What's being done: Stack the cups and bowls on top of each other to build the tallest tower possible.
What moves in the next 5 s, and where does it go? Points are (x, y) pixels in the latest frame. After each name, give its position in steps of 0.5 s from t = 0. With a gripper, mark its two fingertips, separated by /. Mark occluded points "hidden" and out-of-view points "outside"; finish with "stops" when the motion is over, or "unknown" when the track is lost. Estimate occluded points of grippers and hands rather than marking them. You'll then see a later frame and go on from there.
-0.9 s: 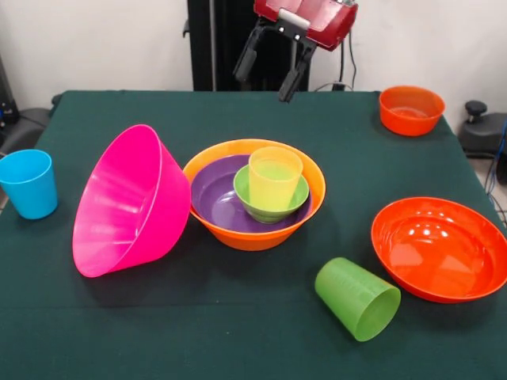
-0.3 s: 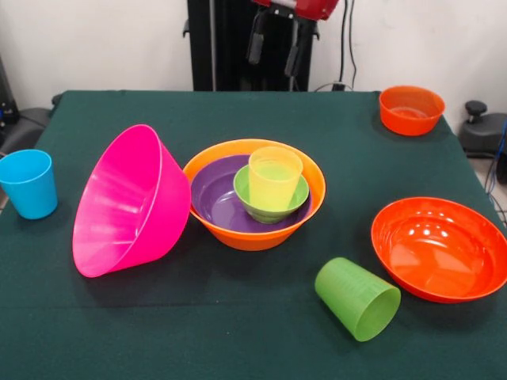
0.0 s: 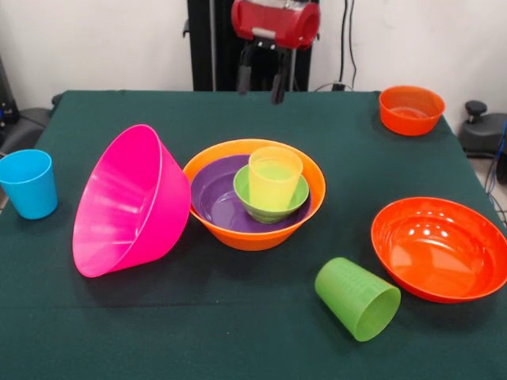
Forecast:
gripper: (269, 97)/(244, 89) (257, 123)/(233, 116) (275, 125)/(250, 119) (294, 117)/(267, 111) (312, 123)/(284, 116) (323, 136)/(295, 127) (328, 153)/(300, 144) (304, 169)/(277, 159) (285, 174)/(259, 163) (288, 174)/(261, 163) (318, 174)/(291, 166)

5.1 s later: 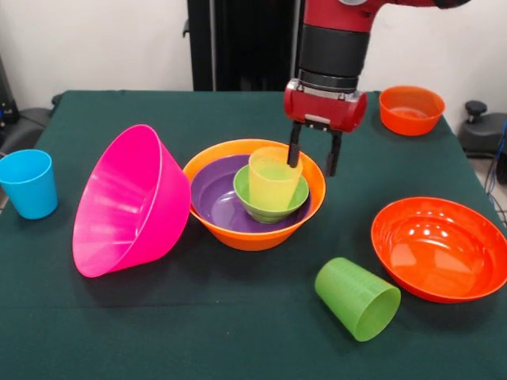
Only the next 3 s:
yellow cup: (275, 179) (283, 179) (207, 199) (213, 212) (271, 214) (270, 218) (267, 242)
small green bowl: (271, 192) (271, 192) (181, 195) (171, 202) (173, 194) (137, 183) (117, 196)
purple bowl: (250, 194) (250, 194) (172, 176) (157, 184) (152, 182) (123, 194) (114, 208)
large orange bowl: (253, 194) (253, 194) (170, 177) (155, 185) (151, 183) (123, 197) (110, 208)
large pink bowl: (131, 203) (131, 203) (74, 227) (64, 253) (60, 252) (34, 273) (35, 289)
shallow red-orange bowl: (440, 249) (440, 249) (440, 249) (440, 249) (440, 249) (463, 253) (465, 255)
gripper: (325, 173)/(298, 166) (331, 173)/(305, 166) (218, 228)/(213, 219) (245, 250)/(240, 233) (341, 247)/(330, 231) (382, 234)/(371, 217) (397, 225)/(386, 207)

